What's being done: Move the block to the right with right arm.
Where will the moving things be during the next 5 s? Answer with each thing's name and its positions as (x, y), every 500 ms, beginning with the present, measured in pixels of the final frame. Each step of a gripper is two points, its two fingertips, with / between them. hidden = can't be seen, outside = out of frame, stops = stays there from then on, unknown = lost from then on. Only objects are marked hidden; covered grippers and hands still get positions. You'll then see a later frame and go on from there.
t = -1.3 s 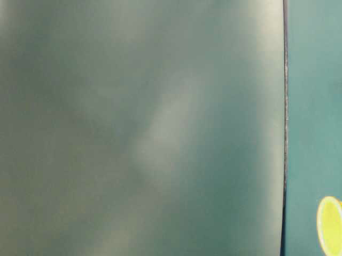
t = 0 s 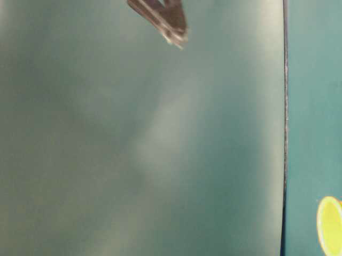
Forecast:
black robot gripper: (185, 39)/(180, 47) (277, 53)/(265, 61) (341, 51)/(327, 59) outside outside outside outside (274, 16)/(257, 23) outside outside outside

